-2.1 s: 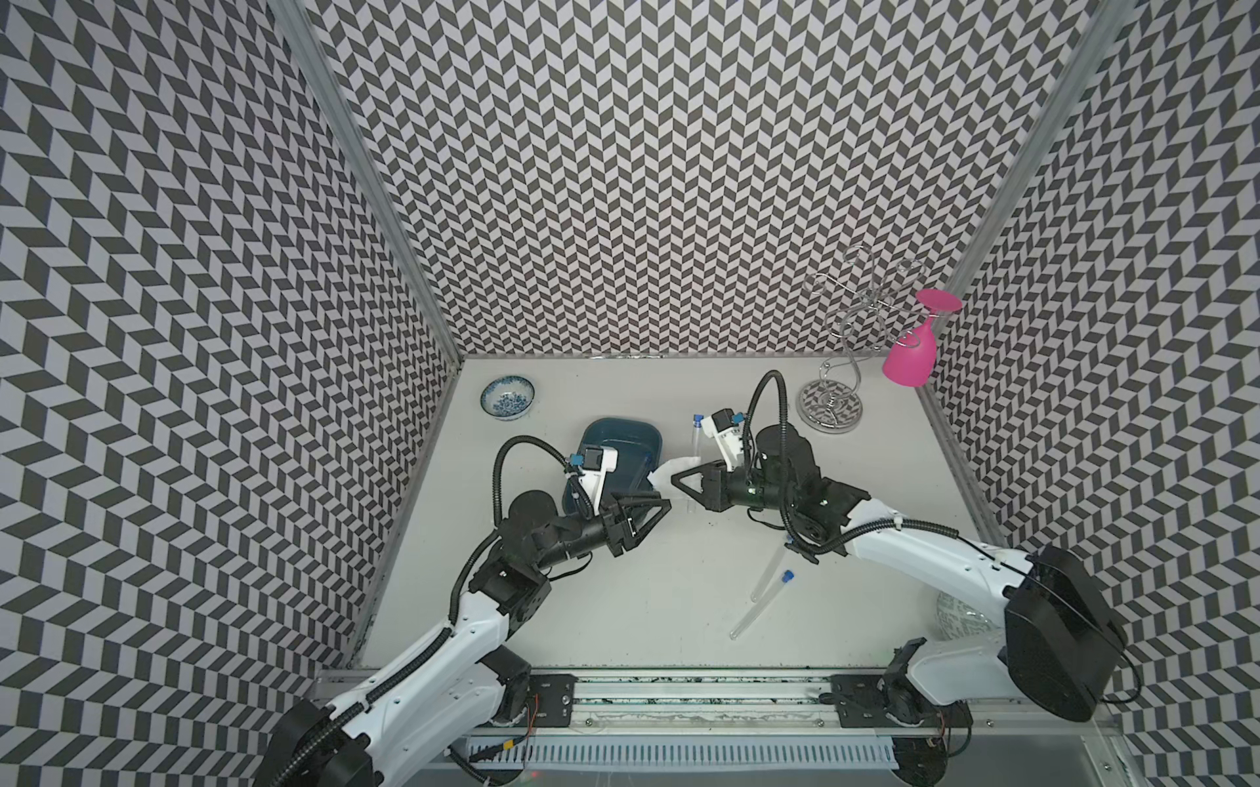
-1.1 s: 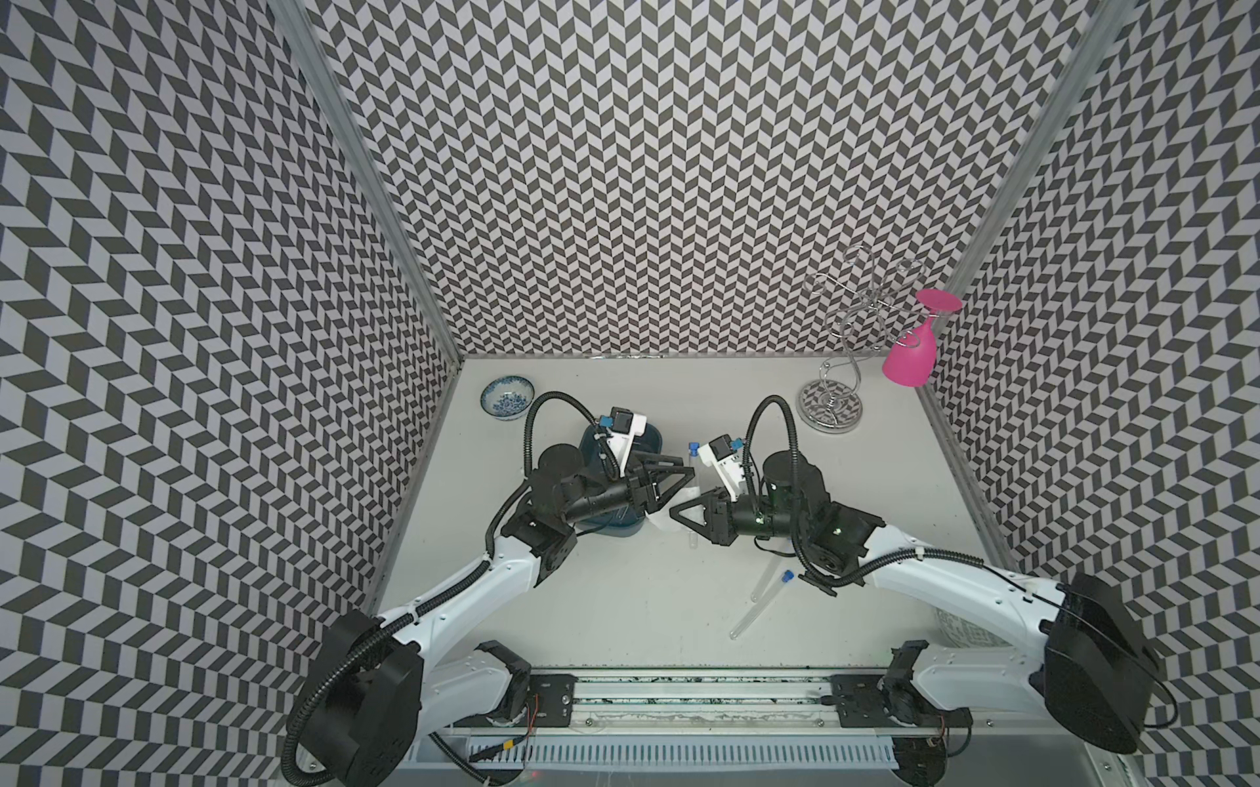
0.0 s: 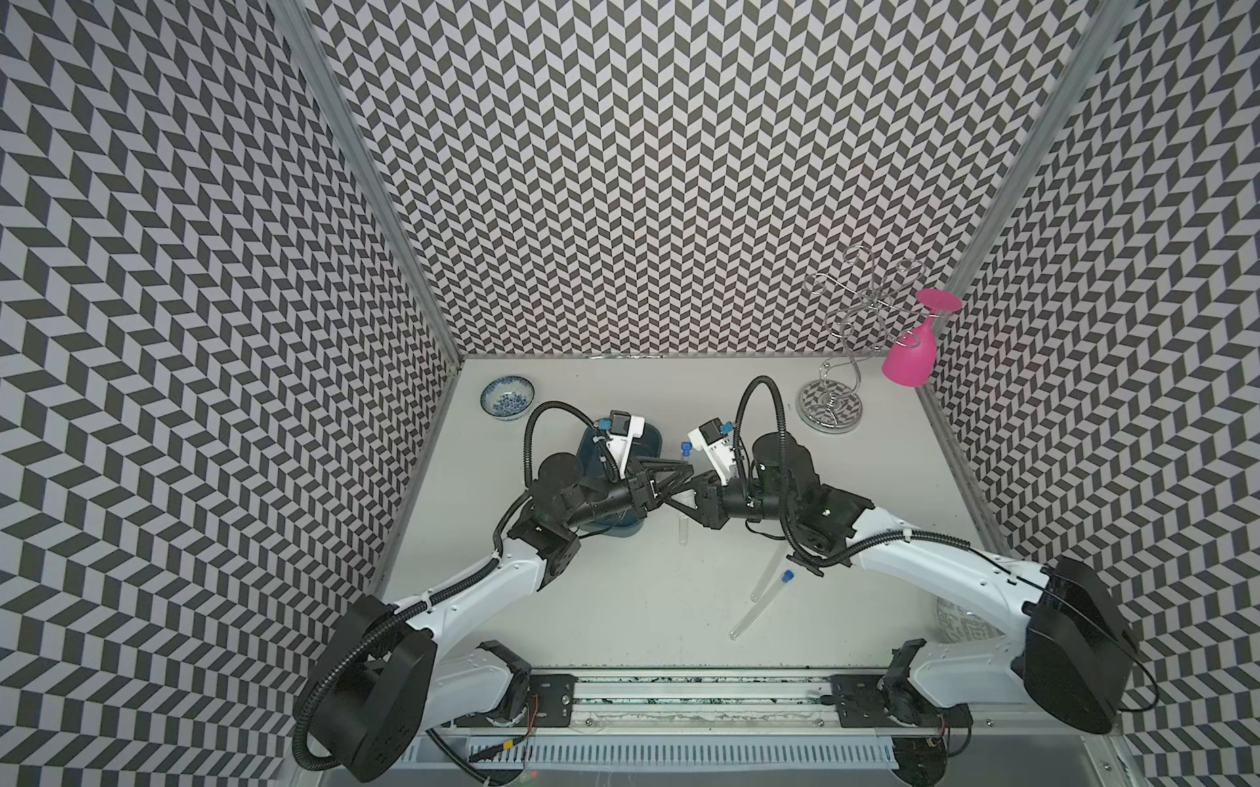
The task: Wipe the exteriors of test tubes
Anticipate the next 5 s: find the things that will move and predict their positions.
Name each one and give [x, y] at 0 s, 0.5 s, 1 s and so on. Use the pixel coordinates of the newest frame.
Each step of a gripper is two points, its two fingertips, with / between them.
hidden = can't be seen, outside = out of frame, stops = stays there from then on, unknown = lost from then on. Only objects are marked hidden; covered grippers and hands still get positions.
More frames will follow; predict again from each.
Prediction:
white wipe cloth: [669, 494] [667, 506] [665, 507] [667, 513] [664, 512] [664, 519] [658, 508] [655, 507] [654, 510] [652, 499] [652, 494]
robot's left gripper: [691, 467]/[693, 470] [683, 467]/[686, 469] [680, 463]/[683, 465] [680, 471]/[682, 473] [675, 466]/[678, 467] [674, 469]/[677, 470] [673, 468]/[676, 470] stops
robot's right gripper: [662, 497]/[666, 494] [663, 531]/[667, 528] [659, 512]/[662, 509] [661, 516]/[664, 513] [660, 520]/[663, 518] [658, 517]/[661, 514] [655, 517]/[658, 514] [649, 510]/[652, 507] [651, 516]/[654, 513] [648, 508]/[651, 505] [643, 493]/[646, 489]

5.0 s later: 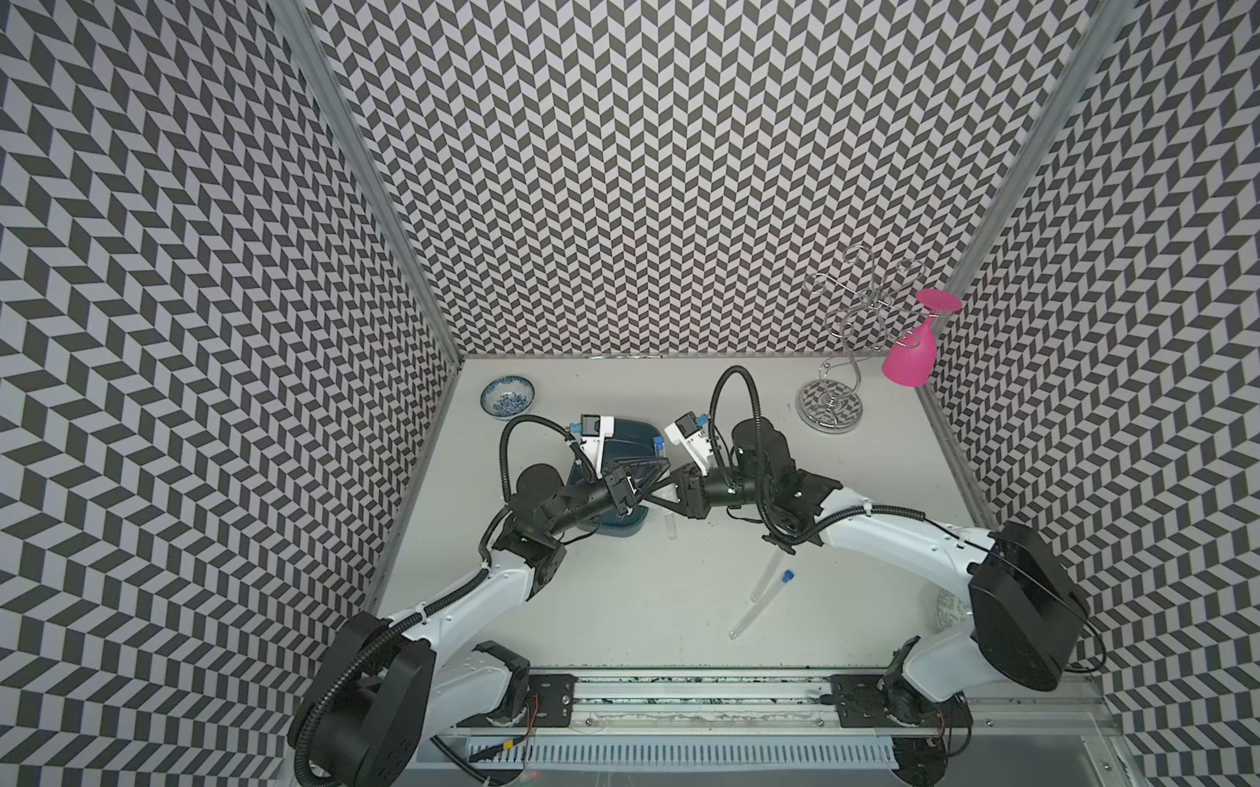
white wipe cloth: [652, 494] [658, 538] [673, 552] [686, 559] [688, 547] [678, 513] [689, 486] [687, 503] [688, 522] [700, 542] [707, 561]
blue-capped test tube: [665, 490] [659, 489] [636, 464] [624, 460] [628, 482] stops
robot's left gripper: [667, 462]/[669, 463] [658, 463]/[660, 464] [628, 430]/[632, 430] [621, 433]/[626, 432] [624, 440]/[638, 440] [611, 436]/[629, 440] [610, 455]/[629, 459] [614, 468]/[631, 472] [647, 488]/[664, 496] [689, 519]/[704, 531] [708, 528]/[710, 529]
robot's right gripper: [643, 493]/[646, 490] [659, 558]/[661, 555] [674, 574]/[677, 571] [689, 568]/[692, 566] [689, 560]/[693, 558] [675, 512]/[687, 511] [696, 492]/[727, 490] [719, 508]/[750, 505] [689, 534]/[711, 528] [699, 543]/[718, 535] [703, 546]/[722, 537]

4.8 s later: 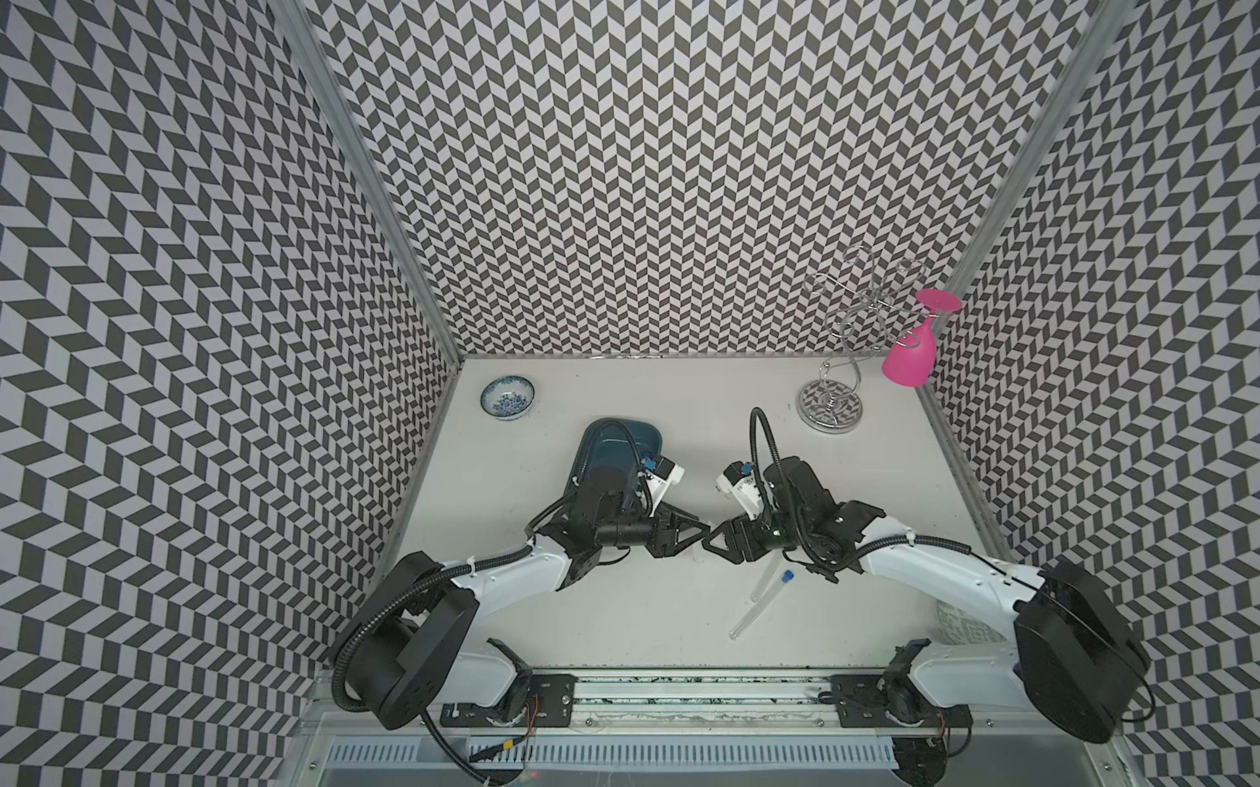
blue-capped test tube: [772, 567] [772, 567] [772, 567] [772, 567] [768, 567] [767, 562] [761, 550] [746, 530] [735, 520] [730, 512] [729, 506]
blue-capped test tube: [762, 604] [762, 604] [762, 604] [762, 604] [762, 606] [786, 630] [807, 651] [802, 645] [787, 626] stops
robot's left gripper: [699, 522]/[709, 531] [707, 525]/[707, 526] [688, 509]/[692, 512] [679, 517]/[687, 522] [678, 522]/[686, 529] [678, 522]/[687, 529] [678, 522]/[686, 528] [685, 528]/[696, 538] [709, 537]/[718, 546] [729, 534]/[734, 539] [738, 536]/[739, 537]
robot's right gripper: [703, 545]/[721, 535] [707, 544]/[725, 534] [750, 536]/[767, 536] [779, 543]/[794, 547] [778, 542]/[790, 547] [776, 536]/[782, 539] [763, 519]/[768, 522] [741, 497]/[745, 500] [729, 486]/[732, 488] [724, 481]/[727, 483] [726, 475]/[729, 476]

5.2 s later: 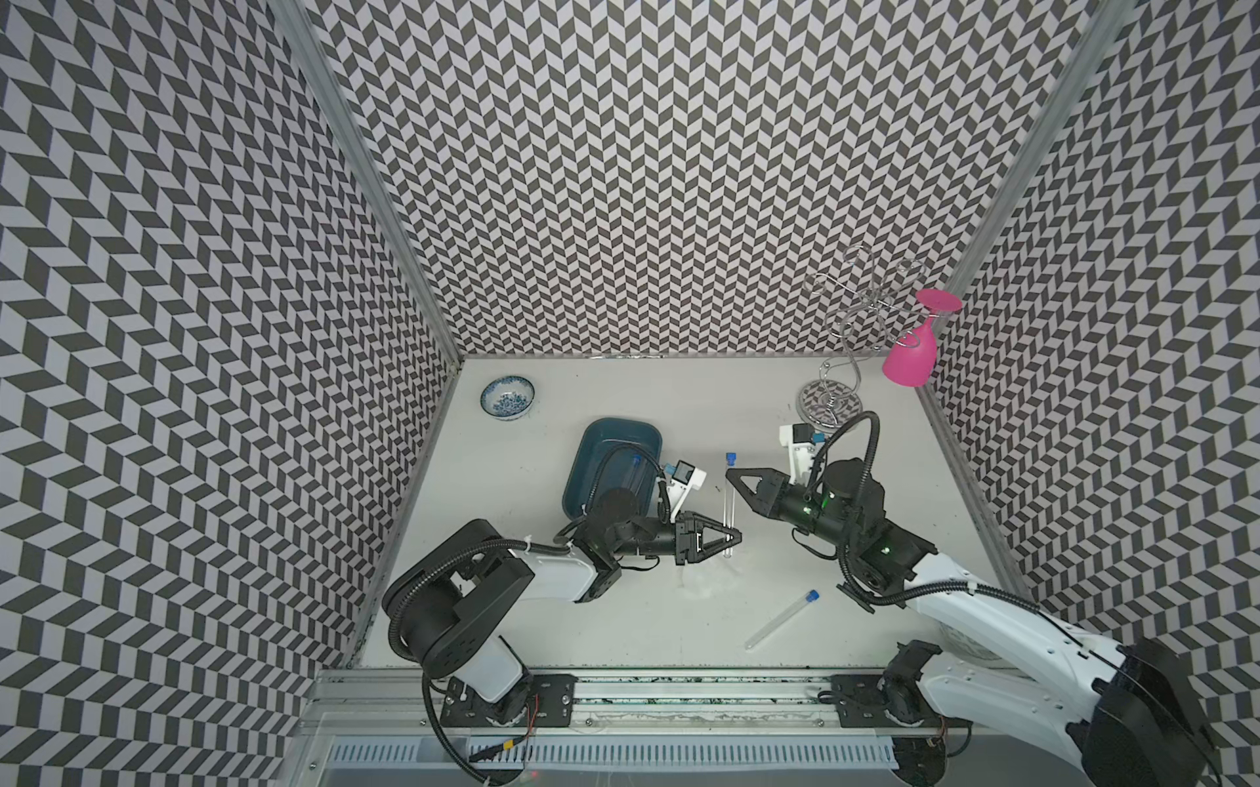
white wipe cloth: [709, 571] [709, 571] [709, 571] [709, 571] [709, 568] [709, 557] [710, 533] [712, 505] [716, 499] [715, 495] [708, 491]
blue-capped test tube: [730, 504] [730, 498] [711, 488] [669, 479] [662, 490] [663, 492] [682, 497] [706, 504] stops
robot's left gripper: [740, 536]/[742, 539] [742, 541]/[743, 543] [724, 529]/[726, 531] [684, 519]/[687, 521] [677, 528]/[679, 530] [676, 530]/[679, 531] [703, 533]/[706, 535] [722, 547]/[725, 550] stops
robot's right gripper: [728, 473]/[730, 474] [728, 468]/[731, 469] [735, 472]/[753, 476] [745, 542]/[762, 543] [726, 557]/[738, 556] [728, 537]/[729, 537] [723, 444]/[724, 444] [697, 453]/[698, 453] [682, 451]/[690, 449] [711, 433]/[728, 430] [717, 491]/[734, 492]

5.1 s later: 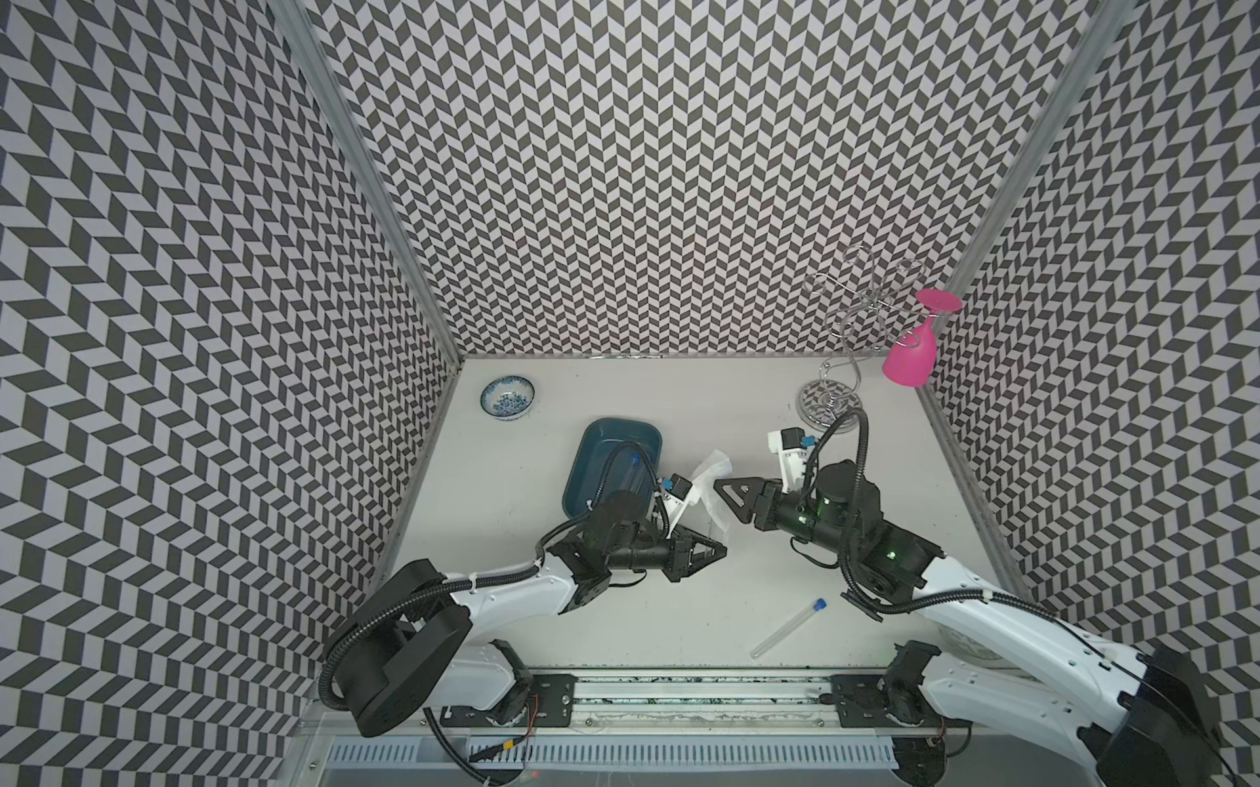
white wipe cloth: [707, 490] [707, 496] [701, 521] [698, 509] [693, 521] [693, 476] [695, 502] [681, 476] [686, 495] stops
blue-capped test tube: [713, 506] [715, 506] [713, 500] [709, 498] [705, 502] [701, 490] [701, 517] [691, 492] [694, 507] stops
robot's left gripper: [723, 550]/[726, 552] [724, 549]/[726, 551] [718, 539]/[721, 541] [718, 539]/[721, 540] [712, 541]/[715, 542] [711, 533]/[713, 535] [709, 556]/[712, 558] [703, 534]/[705, 536] [705, 551]/[708, 553] [701, 534]/[703, 535] [703, 546]/[705, 547]
robot's right gripper: [714, 485]/[730, 486] [707, 463]/[716, 464] [700, 512]/[707, 511] [701, 456]/[709, 454] [685, 512]/[692, 510] [684, 454]/[690, 452] [687, 486]/[693, 484] [671, 458]/[677, 456] [677, 488]/[683, 486] [669, 465]/[674, 464] [675, 493]/[680, 491]

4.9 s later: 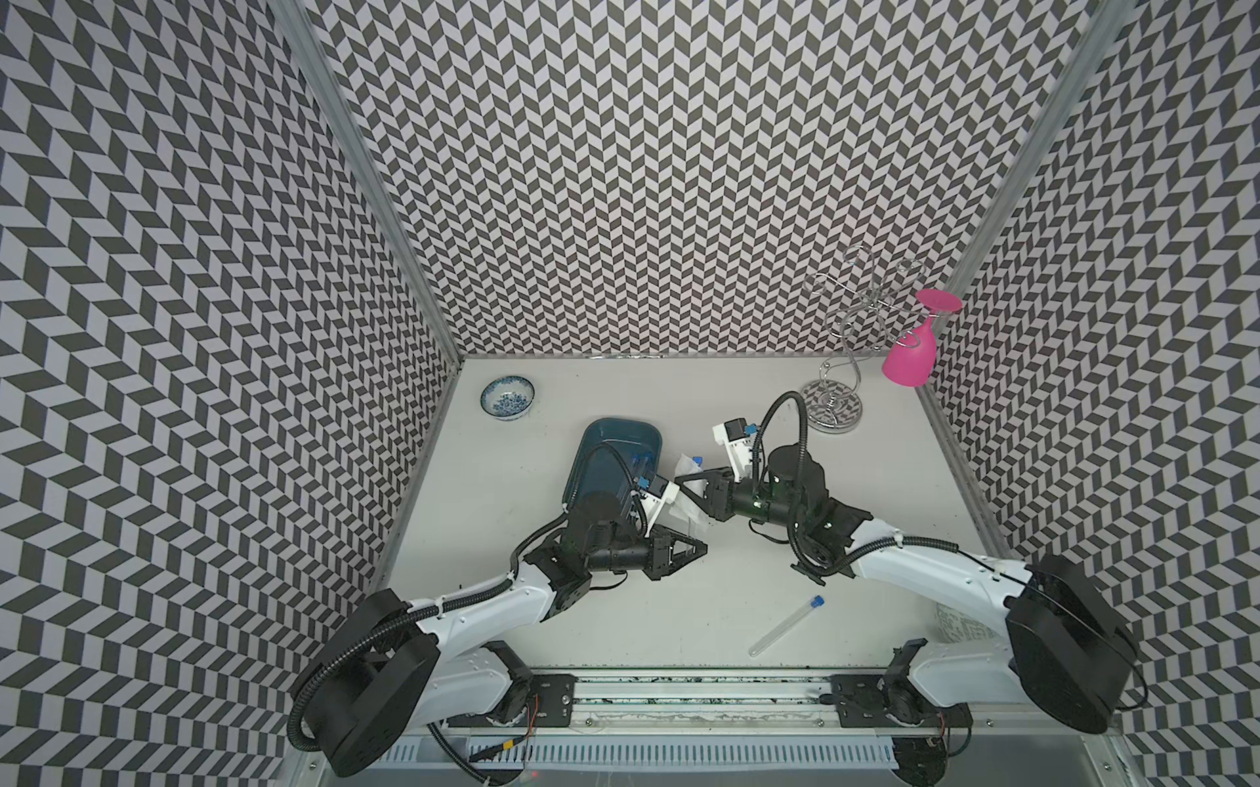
white wipe cloth: [685, 496] [681, 504] [680, 498] [676, 504] [672, 479] [679, 506] [673, 486] [681, 500] [673, 508] [671, 474] [673, 517]
blue-capped test tube: [695, 506] [690, 501] [688, 496] [684, 493] [679, 485] [689, 502] [679, 486] [689, 498] [679, 490] [677, 482] [681, 498]
robot's left gripper: [702, 543]/[705, 545] [699, 534]/[702, 536] [698, 527]/[701, 529] [696, 537]/[699, 539] [694, 524]/[696, 526] [696, 539]/[699, 541] [694, 525]/[696, 527] [696, 535]/[699, 537] [692, 528]/[694, 529] [690, 521]/[692, 522] [690, 535]/[693, 536]
robot's right gripper: [674, 484]/[678, 482] [668, 485]/[674, 483] [666, 470]/[671, 468] [664, 514]/[669, 512] [657, 460]/[662, 458] [662, 498]/[667, 496] [658, 470]/[663, 468] [665, 487]/[670, 485] [660, 496]/[665, 494] [656, 458]/[661, 457] [658, 512]/[663, 510]

